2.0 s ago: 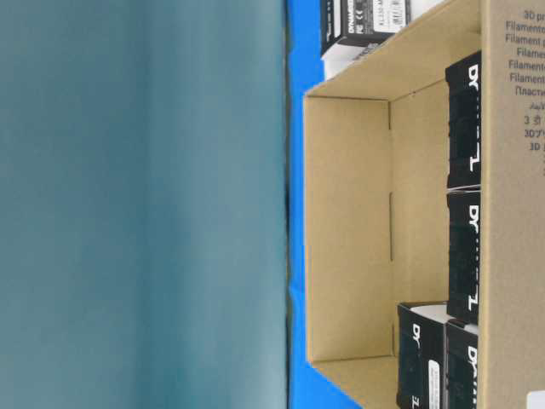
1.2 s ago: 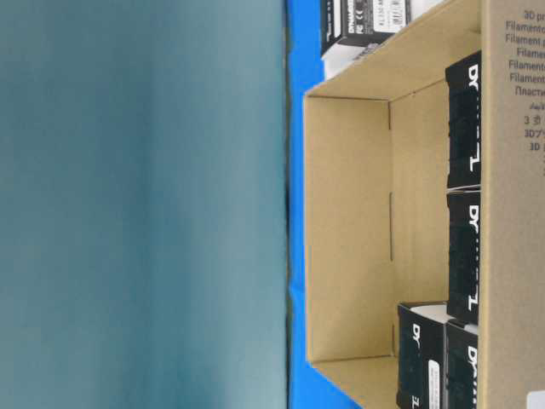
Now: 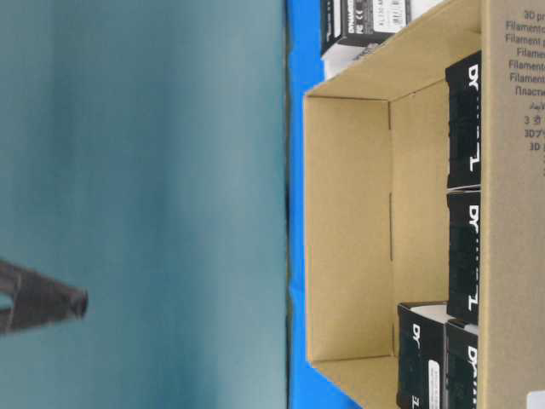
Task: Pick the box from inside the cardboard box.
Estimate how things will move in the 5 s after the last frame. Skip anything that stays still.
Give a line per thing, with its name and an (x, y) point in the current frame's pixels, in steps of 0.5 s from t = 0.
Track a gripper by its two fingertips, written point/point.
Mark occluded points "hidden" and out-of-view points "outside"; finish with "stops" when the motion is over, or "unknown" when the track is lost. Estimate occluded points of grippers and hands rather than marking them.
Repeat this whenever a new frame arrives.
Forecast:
black and white Dynamixel box: (453, 360) (453, 360) (453, 360) (453, 360) (453, 360) (453, 360) (448, 358) (437, 356) (425, 353) (414, 347) (413, 347)
robot gripper: (86, 304)/(83, 301) (161, 331)/(157, 327) (231, 352)/(224, 333) (311, 365)/(297, 335) (387, 366)/(357, 335) (421, 369)/(384, 337) (427, 369)/(389, 338) (411, 368)/(377, 336) (395, 366)/(365, 335) (379, 364)/(350, 336) (239, 366)/(236, 338)

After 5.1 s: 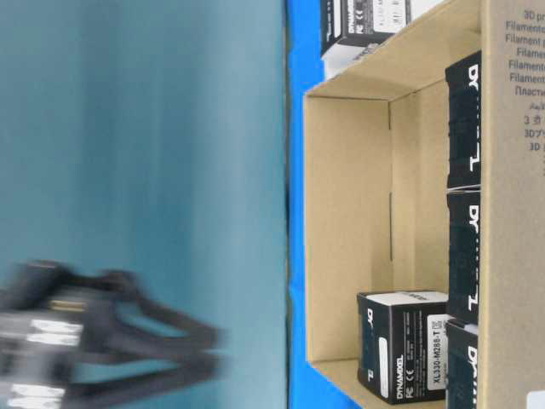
black and white Dynamixel box: (413, 347) (413, 347) (413, 347) (413, 347) (413, 347) (413, 347) (413, 347) (413, 347) (405, 348) (313, 334) (69, 256)
robot gripper: (221, 366)/(221, 338) outside outside outside outside (343, 365)/(318, 343) (391, 362)/(353, 337) (432, 360)/(381, 331) (437, 357)/(387, 330) (340, 345)/(308, 321) (89, 262)/(77, 251)

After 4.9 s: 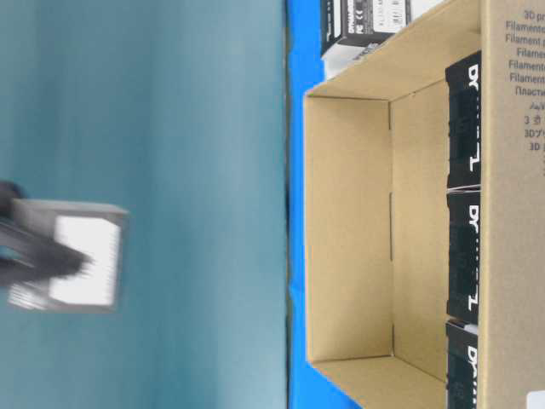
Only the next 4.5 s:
black and white Dynamixel box: (69, 256) hidden (43, 9) (142, 2) hidden (386, 3) (409, 5) stops
robot gripper: (89, 262)/(77, 251) outside outside outside outside outside outside outside (338, 0)/(311, 8) (217, 0)/(204, 3)

